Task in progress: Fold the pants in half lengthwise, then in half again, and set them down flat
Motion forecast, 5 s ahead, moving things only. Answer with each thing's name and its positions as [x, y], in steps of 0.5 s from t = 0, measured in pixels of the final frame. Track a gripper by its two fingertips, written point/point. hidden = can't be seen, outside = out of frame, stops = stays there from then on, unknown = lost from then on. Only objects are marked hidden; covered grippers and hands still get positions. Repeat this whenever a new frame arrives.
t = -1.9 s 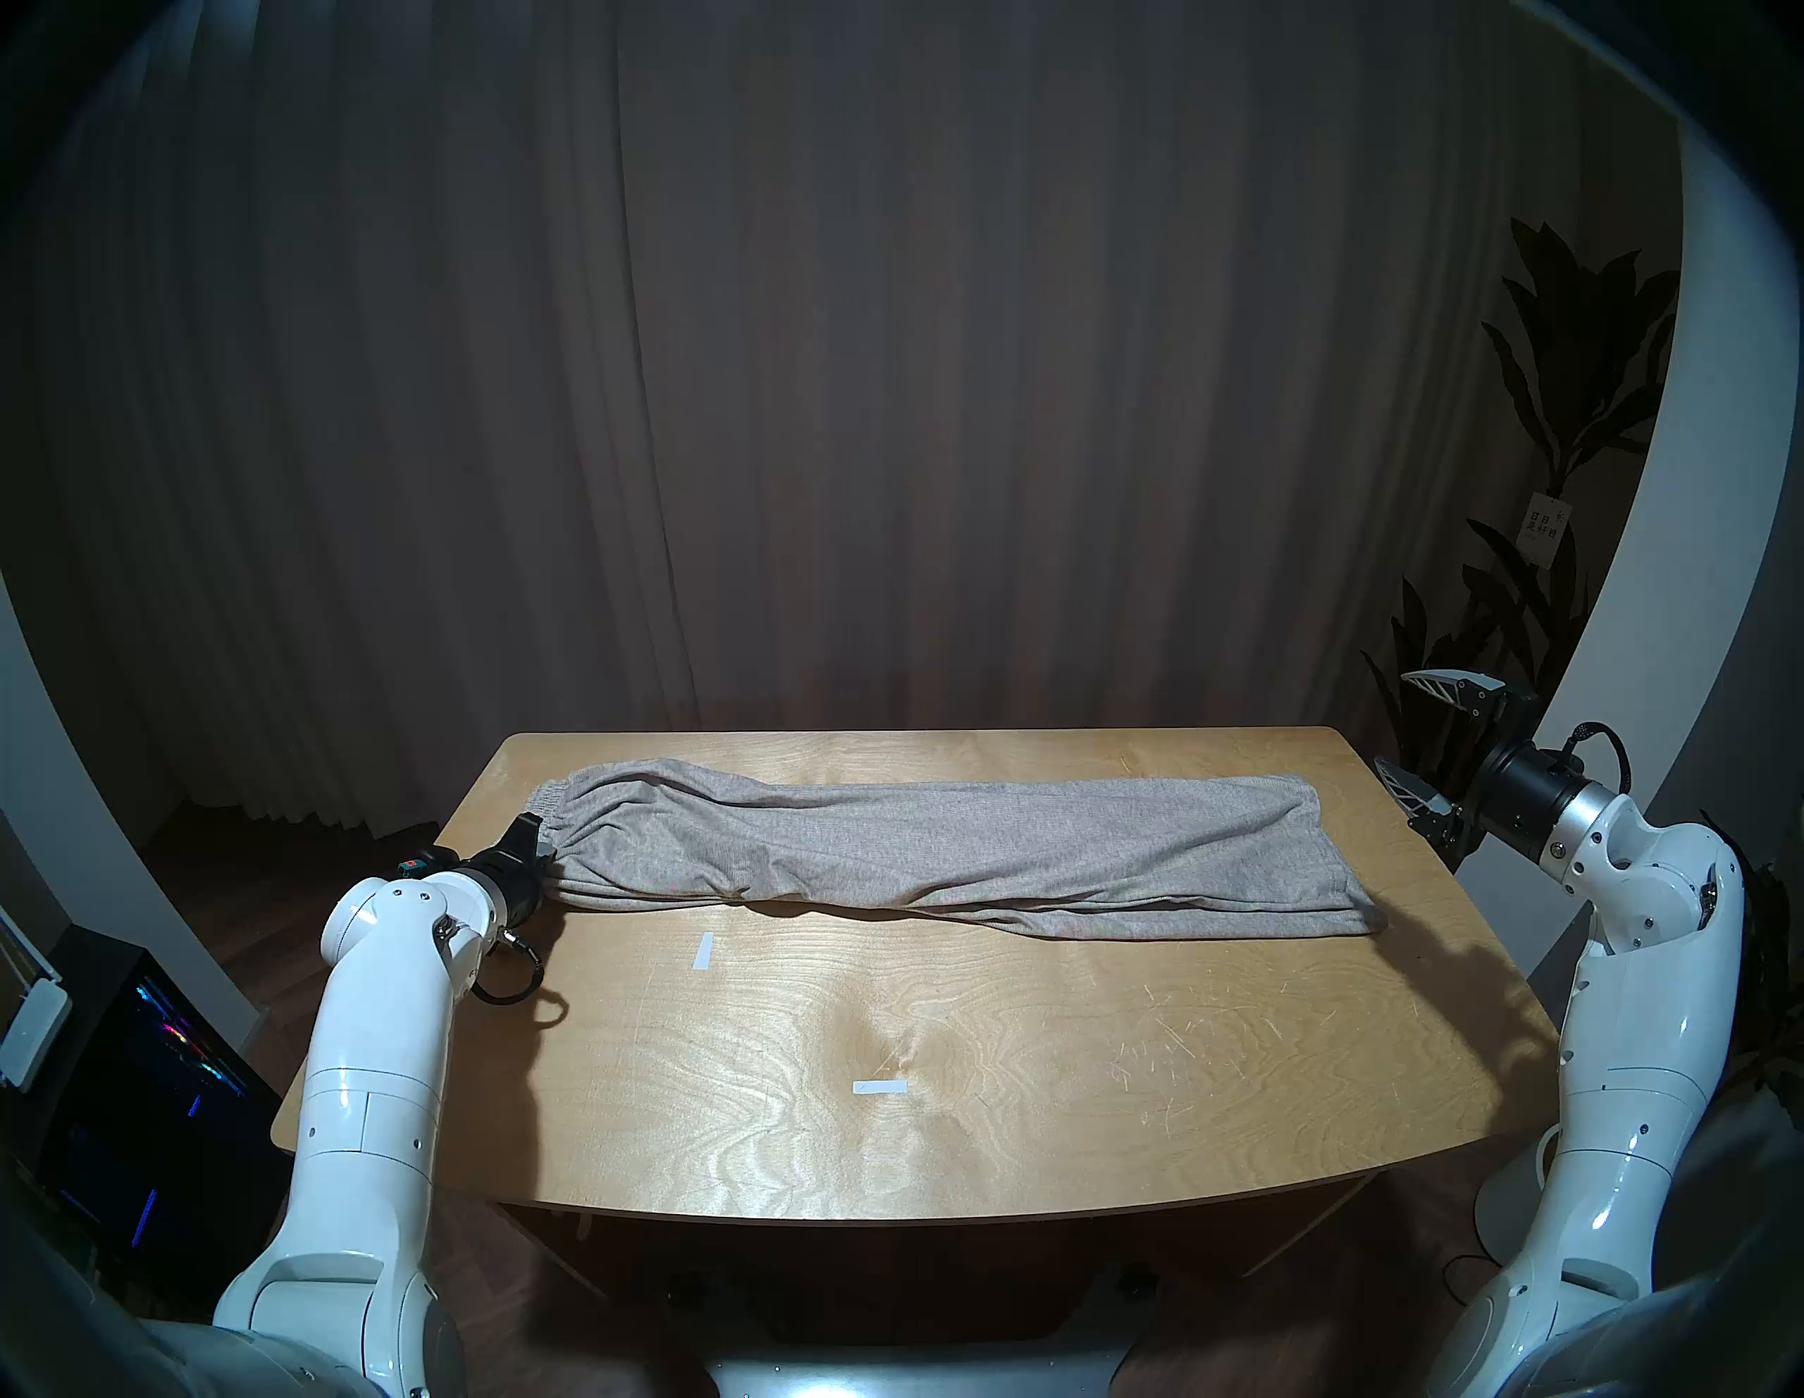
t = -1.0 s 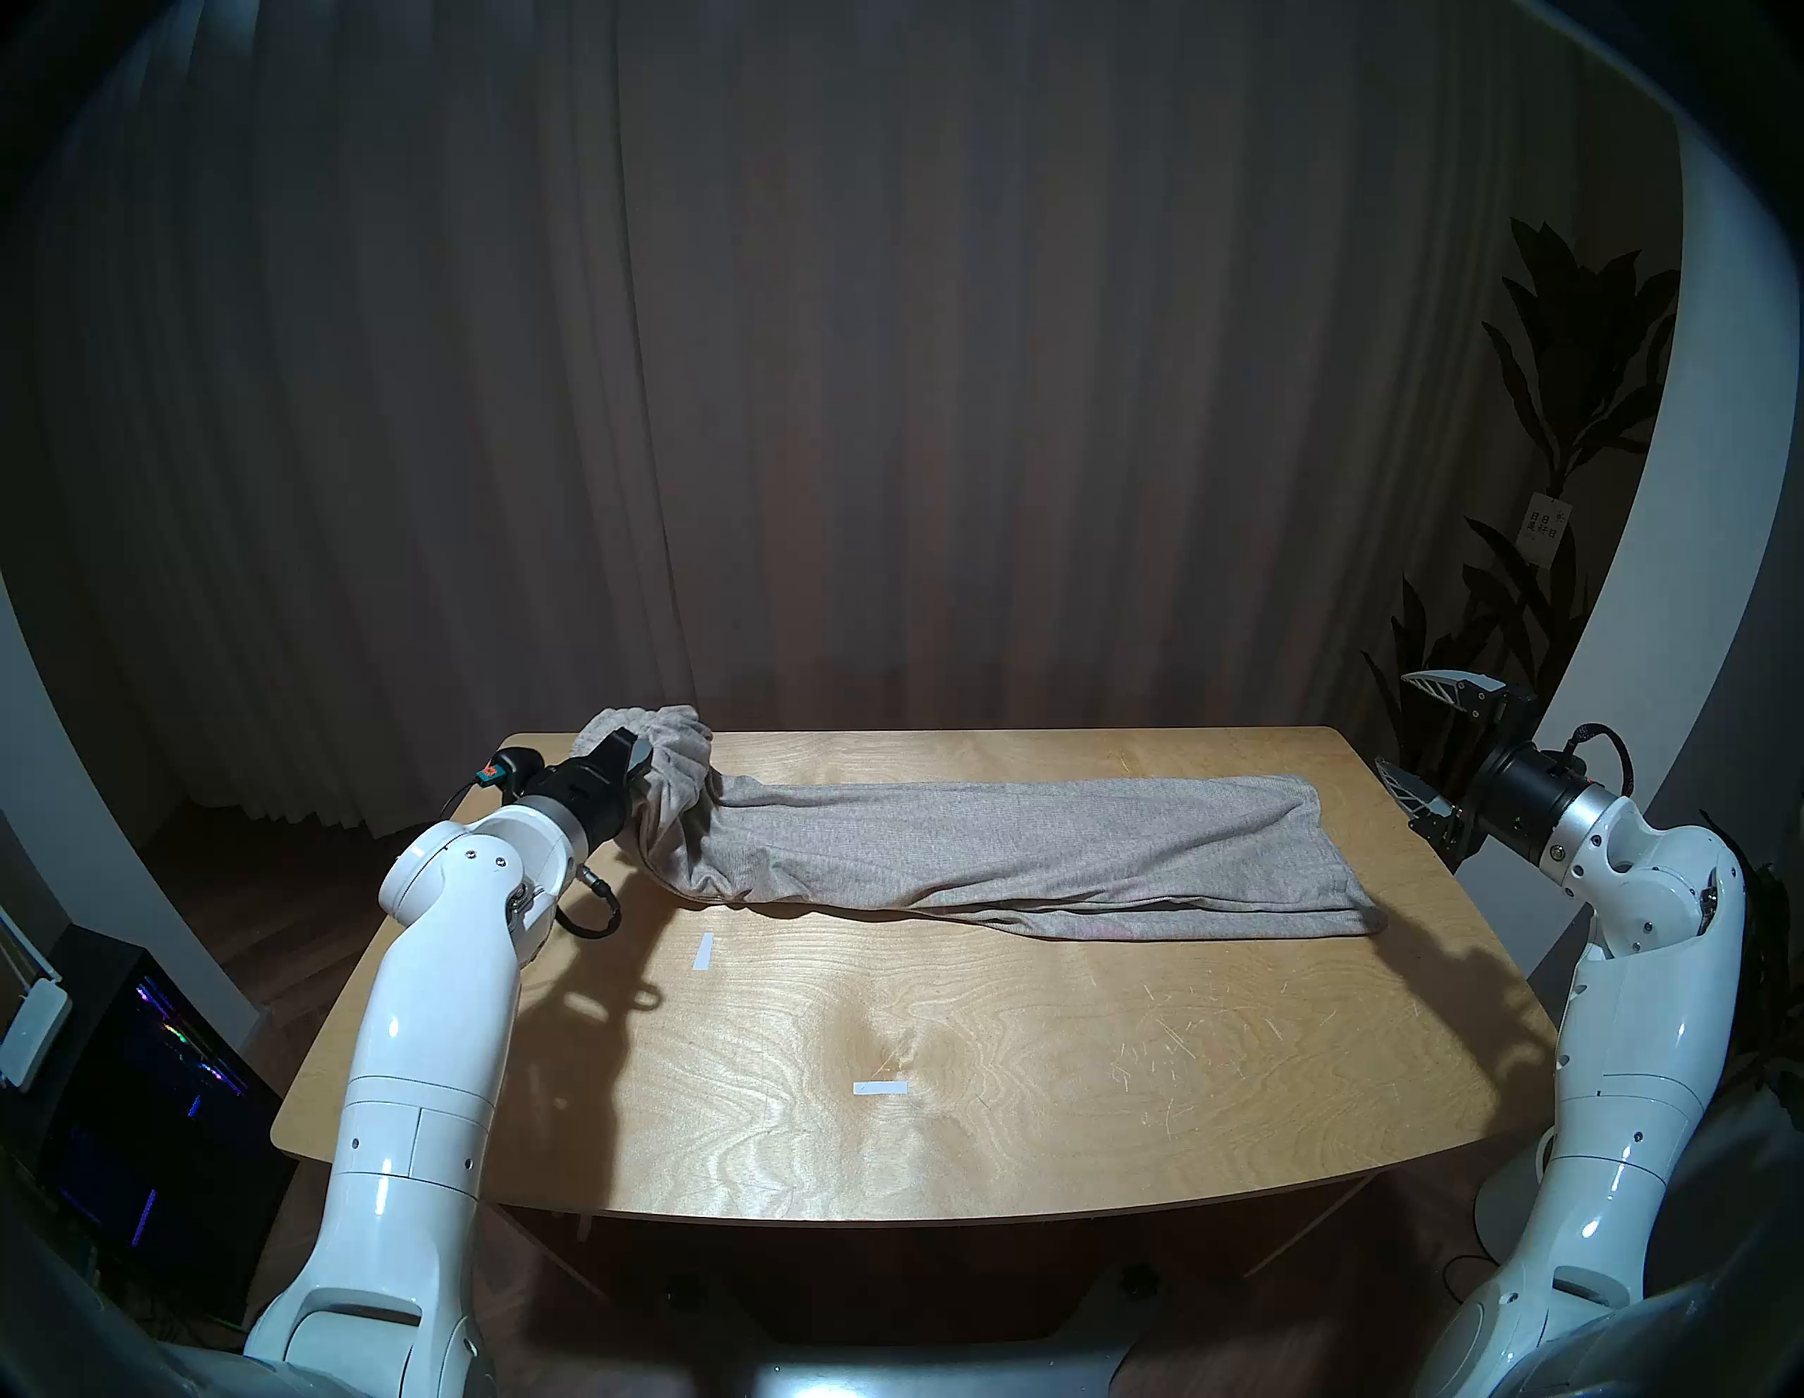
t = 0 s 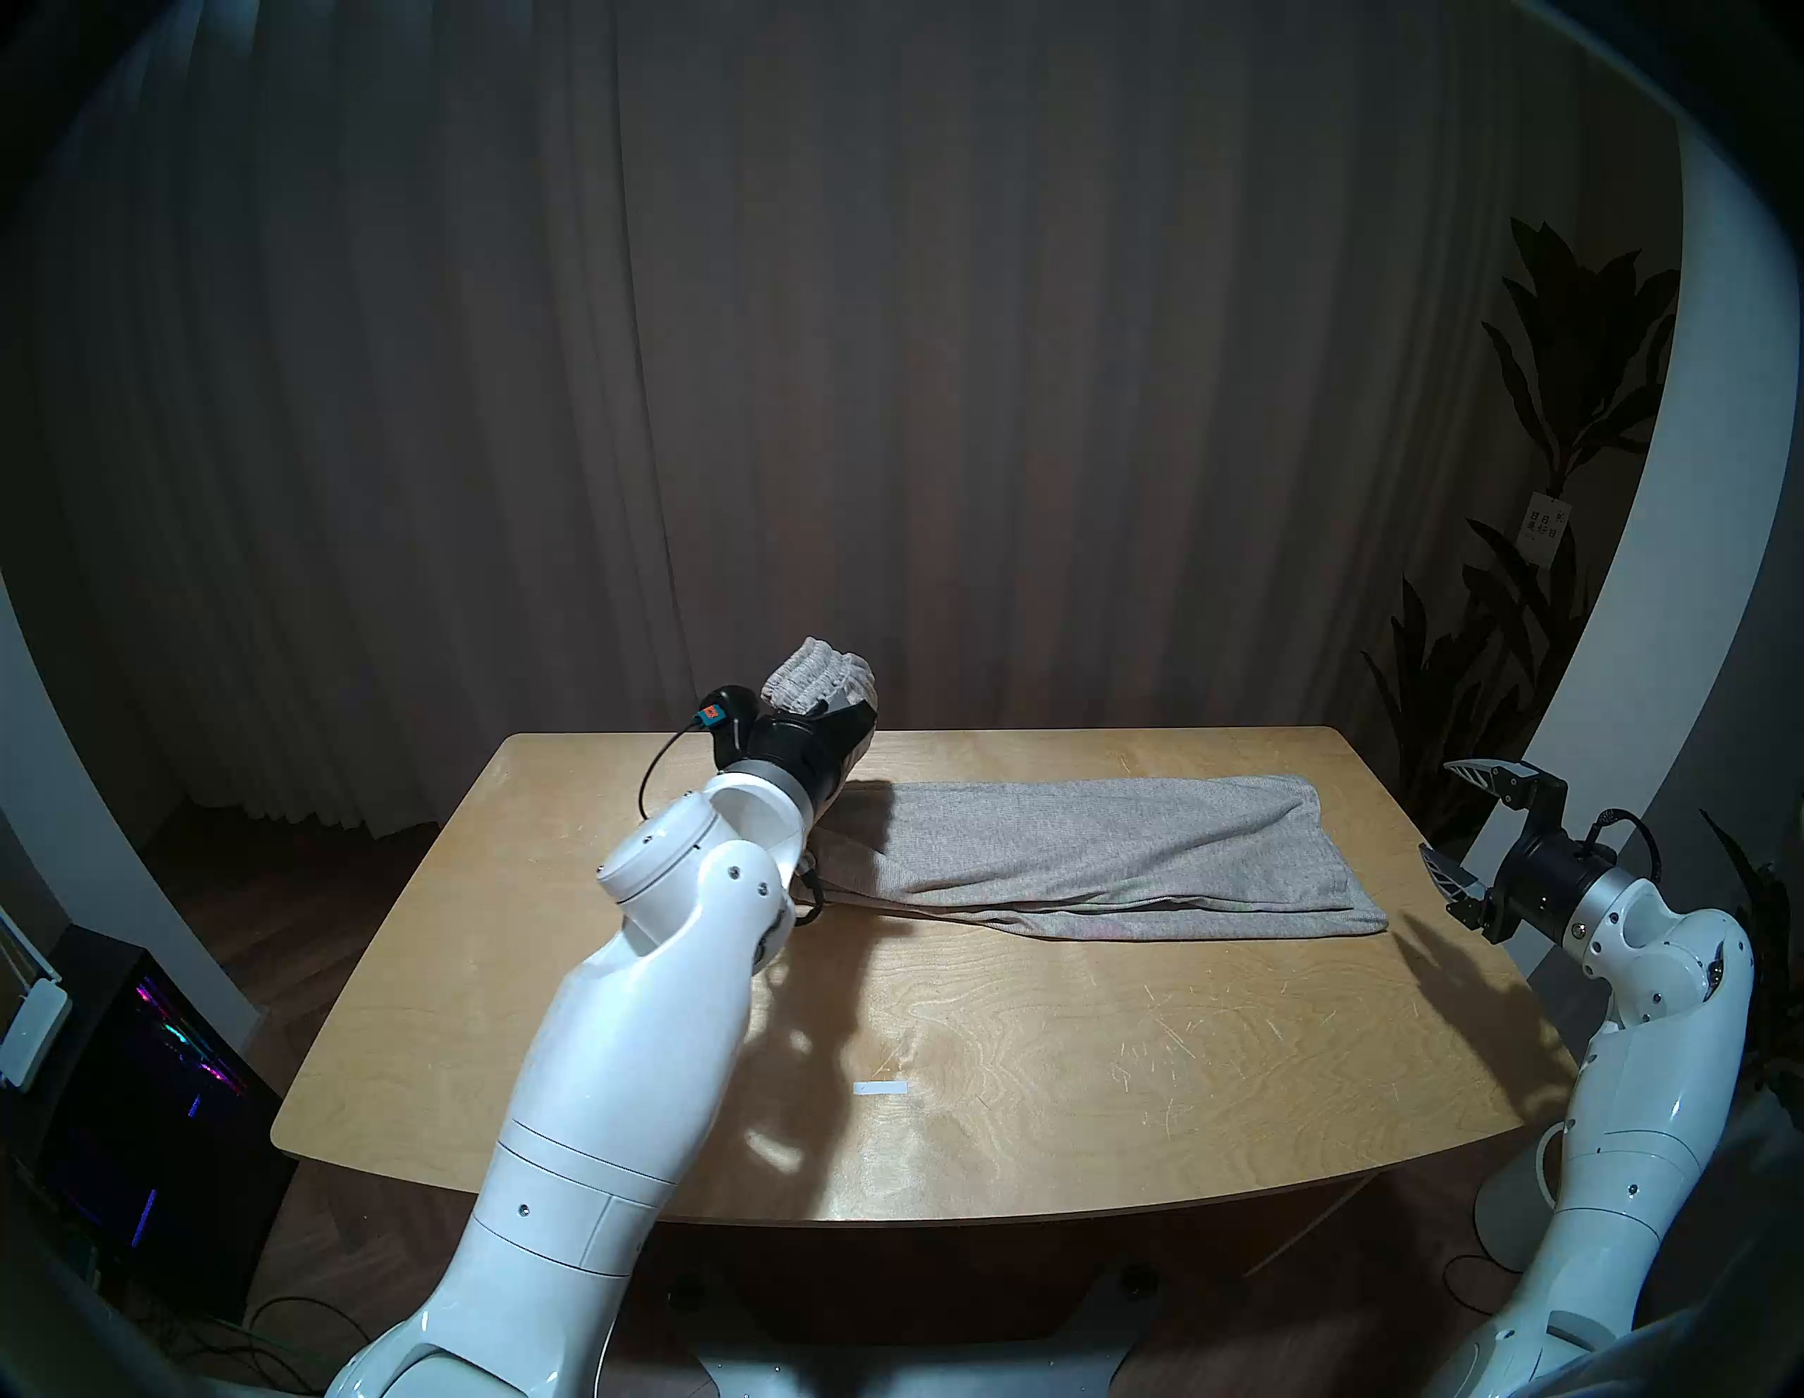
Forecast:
gray pants: [1029, 840] [1049, 843] [1063, 843] [1082, 843] [1095, 845] [1109, 847] [1120, 849] stops
robot's left gripper: [834, 706]/[843, 701] [913, 713]/[923, 709] [971, 715]/[981, 712] [1053, 730]/[1064, 727] [1117, 739]/[1128, 736] [1169, 750]/[1179, 747] [1205, 755]/[1216, 753] [1215, 778]/[1226, 779] [1231, 808]/[1241, 812] [1240, 813]/[1248, 819] [1240, 822]/[1247, 829]
robot's right gripper: [1423, 844]/[1449, 767] [1436, 806]/[1465, 731] [1457, 805]/[1489, 732] [1486, 810]/[1521, 737] [1498, 813]/[1532, 739] [1492, 806]/[1526, 732] [1515, 809]/[1550, 735] stops

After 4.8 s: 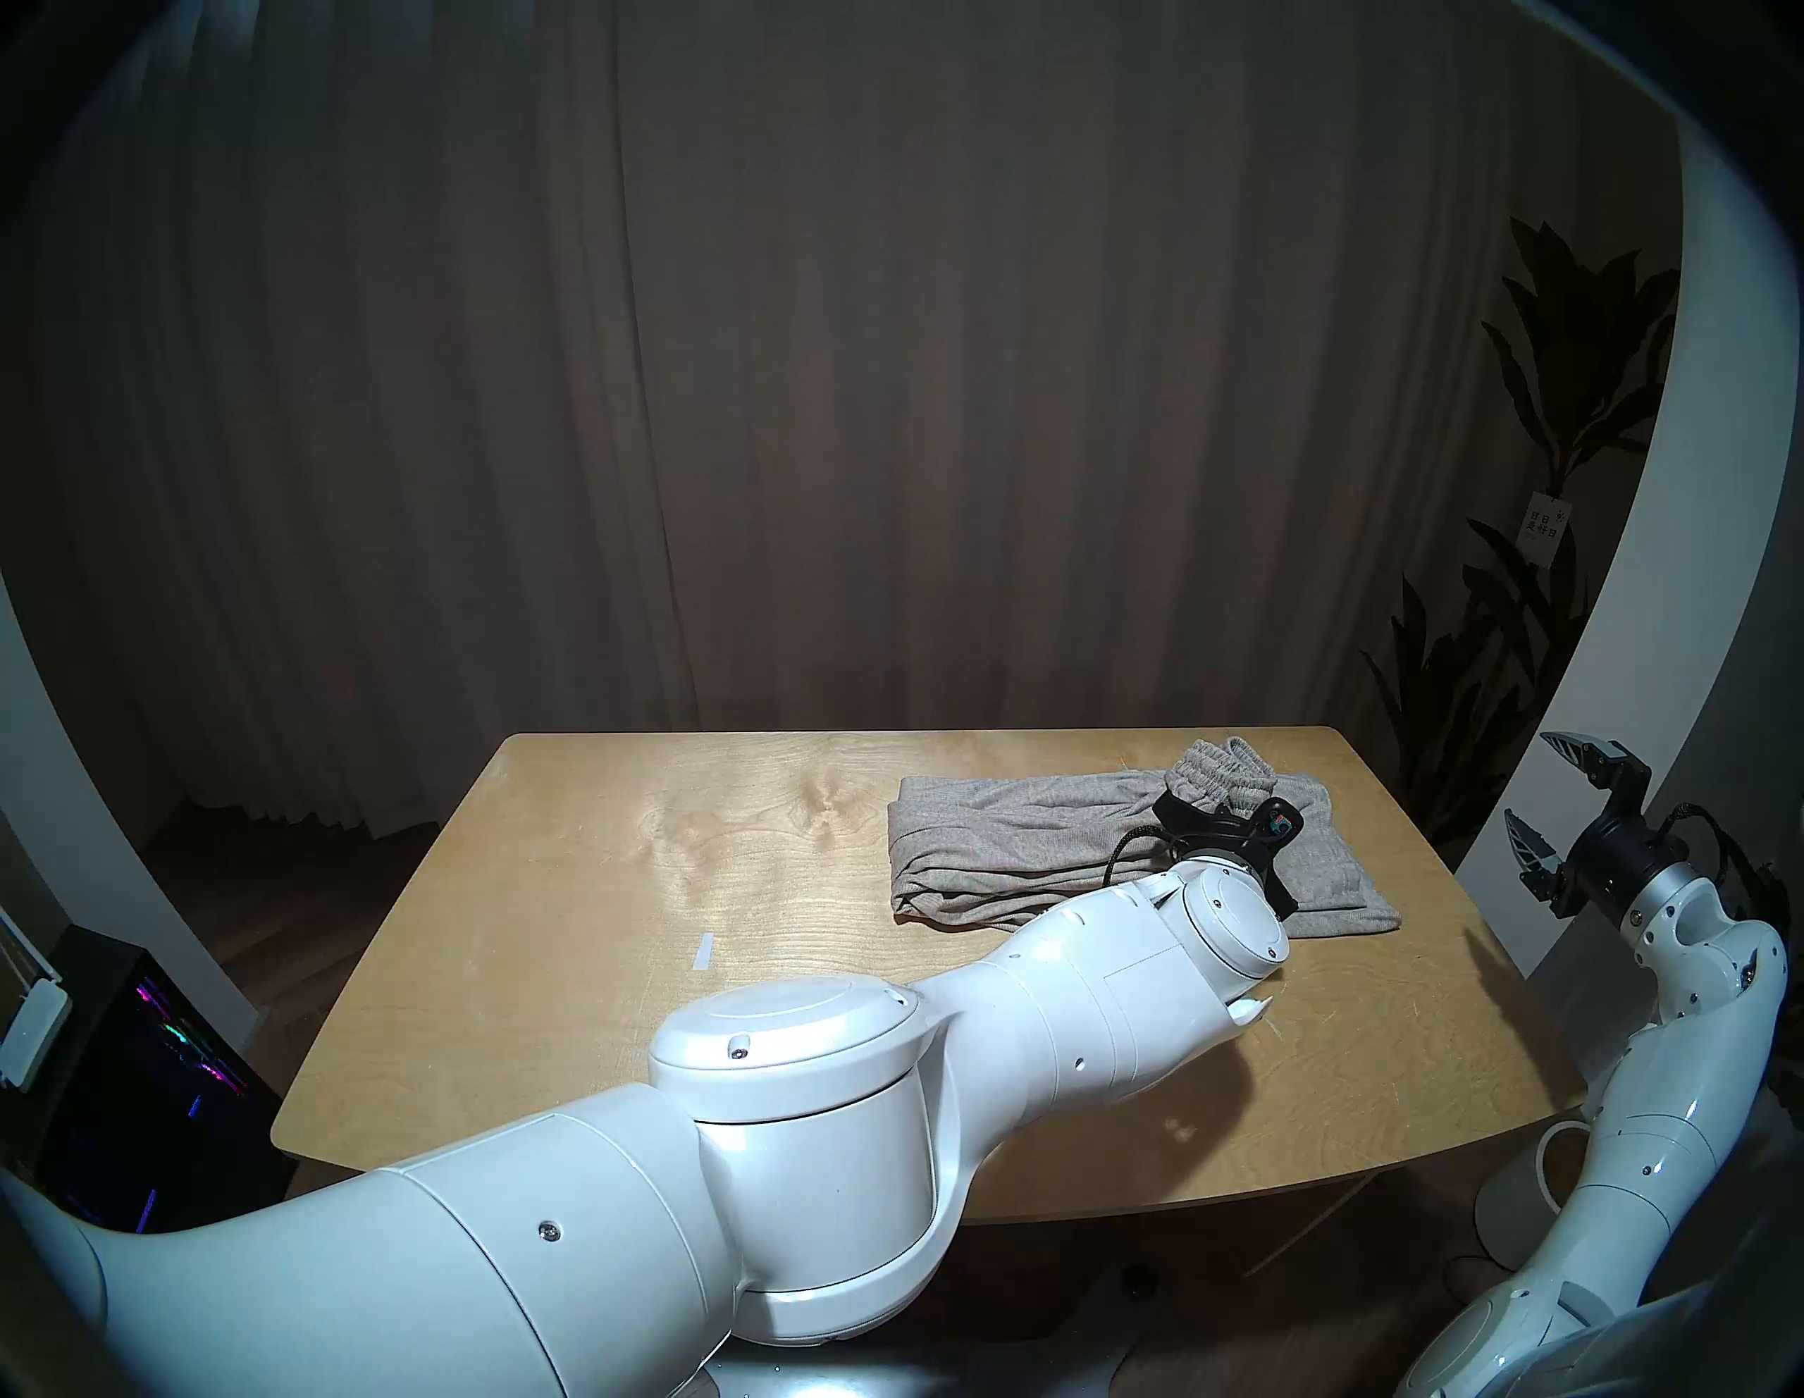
robot's left gripper: [1242, 816]/[1249, 822] [1230, 826]/[1246, 843] [1229, 794]/[1293, 848] [1298, 675]/[1387, 704] [1059, 607]/[1138, 616] [841, 608]/[912, 605] [699, 611]/[770, 602] [630, 631]/[700, 621] [612, 625]/[683, 615] [617, 625]/[689, 618] [625, 629]/[697, 624]
robot's right gripper: [1513, 811]/[1549, 737] [1523, 814]/[1559, 740] [1521, 813]/[1558, 740] [1484, 783]/[1516, 709] [1415, 731]/[1438, 654] [1315, 687]/[1325, 610] [1244, 669]/[1242, 593] [1197, 672]/[1184, 599] [1189, 676]/[1166, 607] [1185, 677]/[1152, 614] [1173, 692]/[1130, 637]

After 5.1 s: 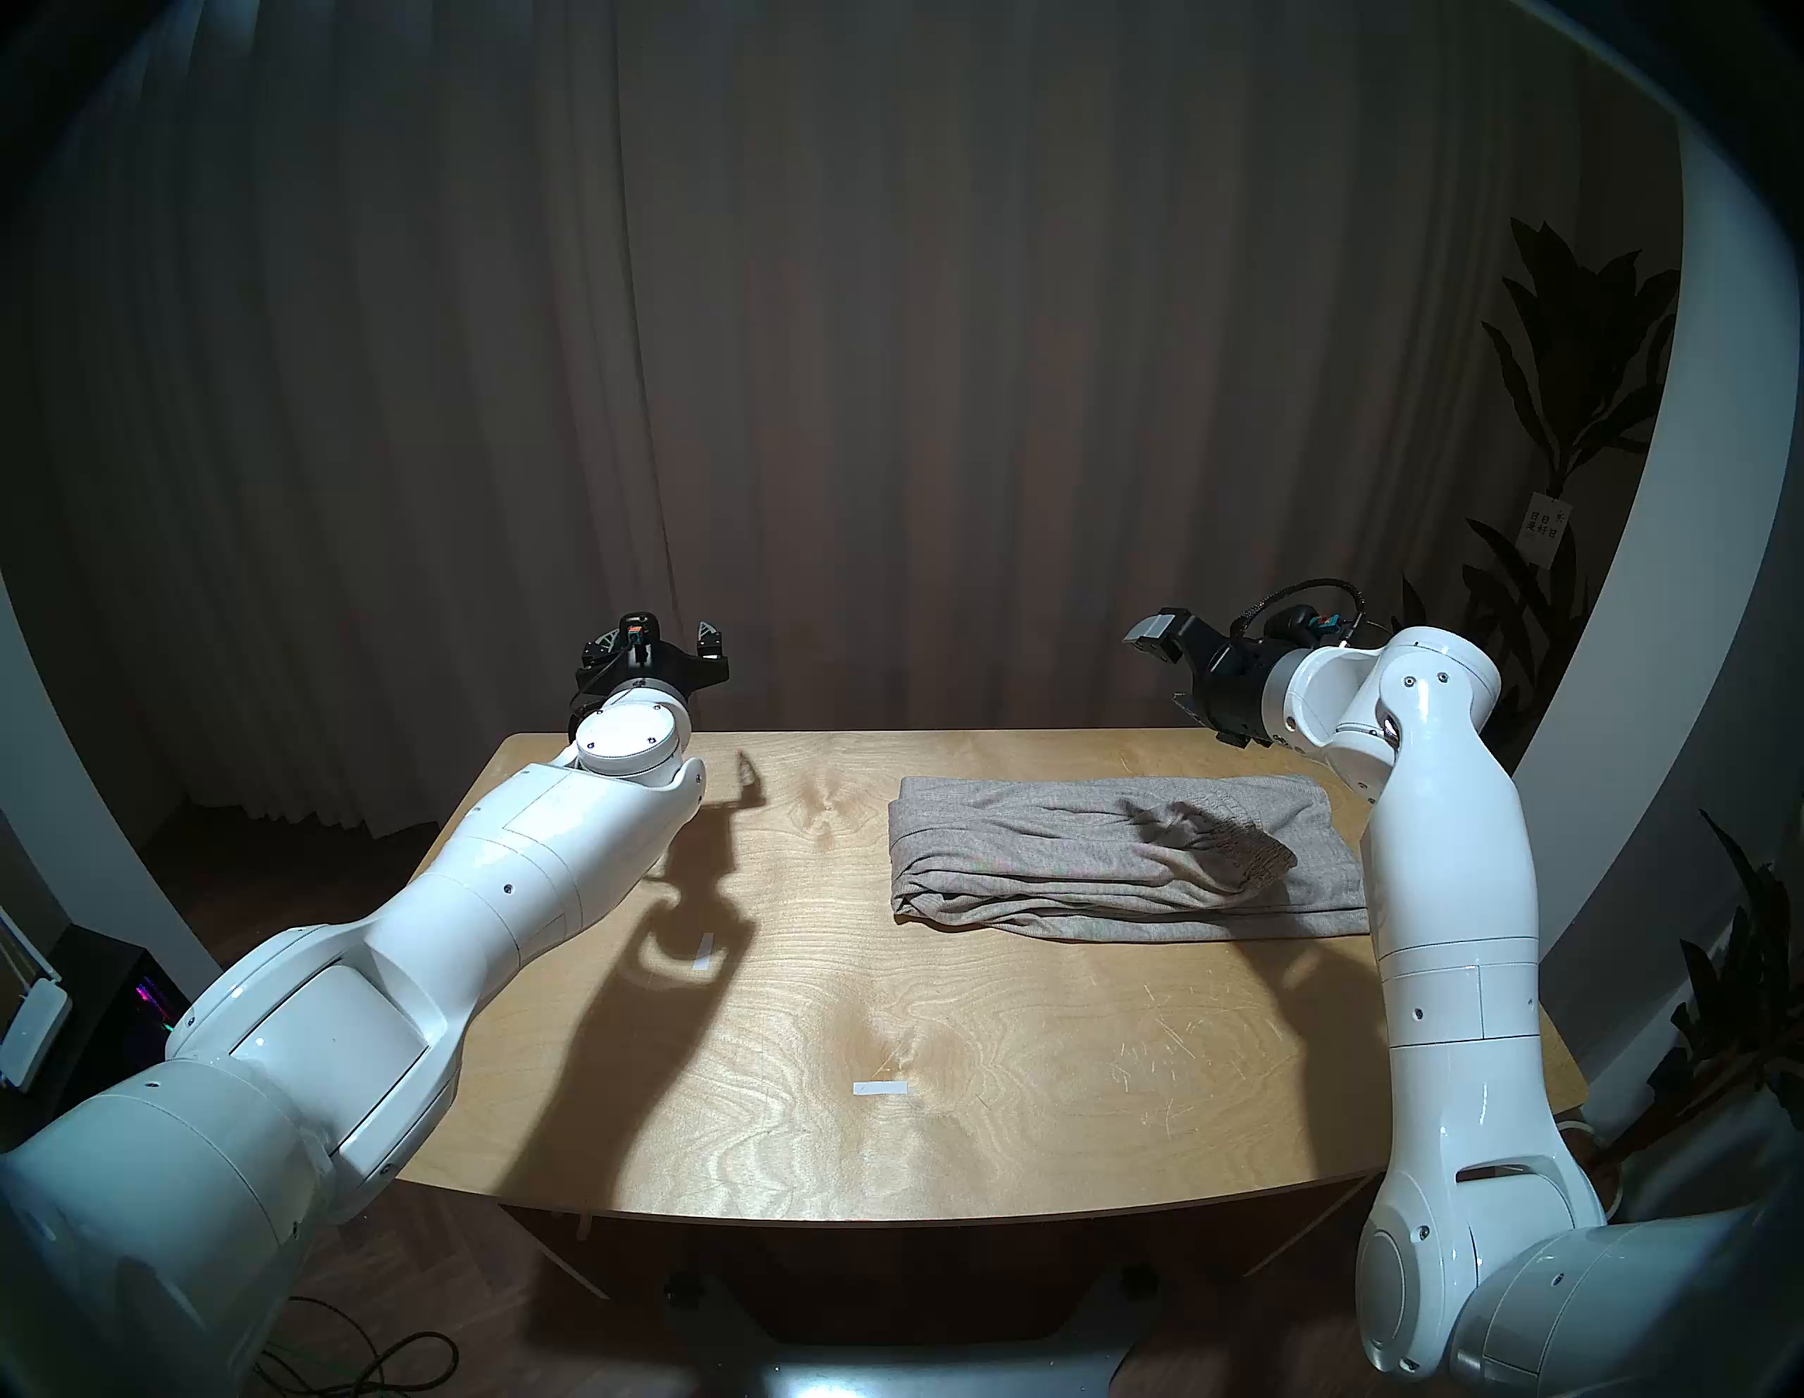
robot's left gripper: [628, 630]/[699, 625] [640, 633]/[711, 631] [648, 637]/[719, 637] [654, 641]/[725, 641] [665, 649]/[734, 651] [680, 658]/[748, 661] [677, 672]/[744, 674] [666, 676]/[732, 674] [662, 673]/[726, 666] [654, 671]/[716, 656] [630, 691]/[696, 676]
robot's right gripper: [1172, 695]/[1127, 641] [1172, 697]/[1119, 651] [1174, 703]/[1116, 665] [1176, 706]/[1112, 678] [1176, 713]/[1109, 693] [1181, 680]/[1111, 667] [1175, 656]/[1103, 651] [1194, 624]/[1120, 626] [1235, 614]/[1163, 614] stops

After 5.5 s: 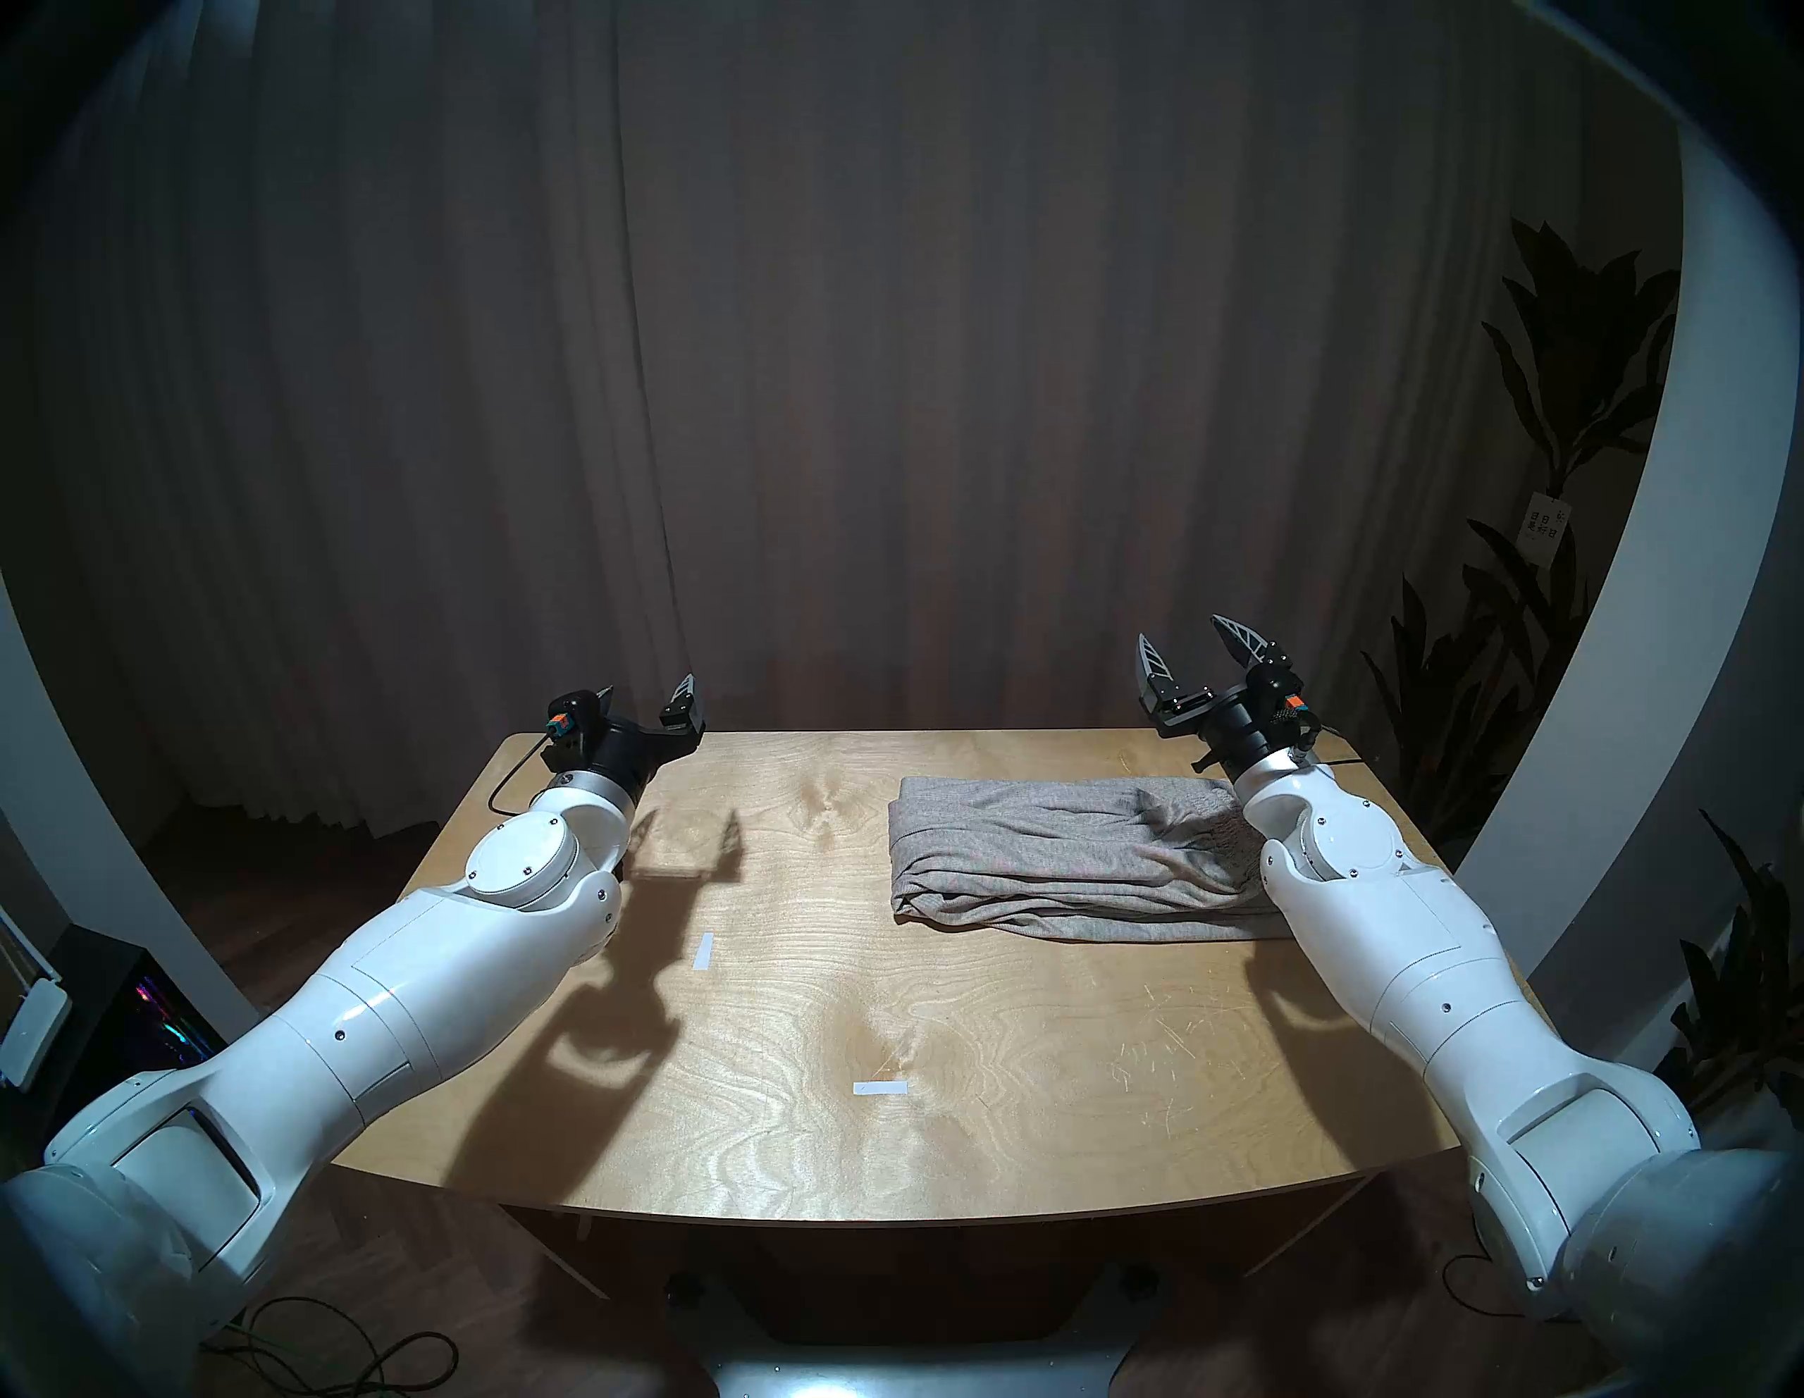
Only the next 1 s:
robot's right gripper: [1210, 617]/[1142, 635] [1252, 596]/[1182, 603] [1236, 612]/[1173, 609]

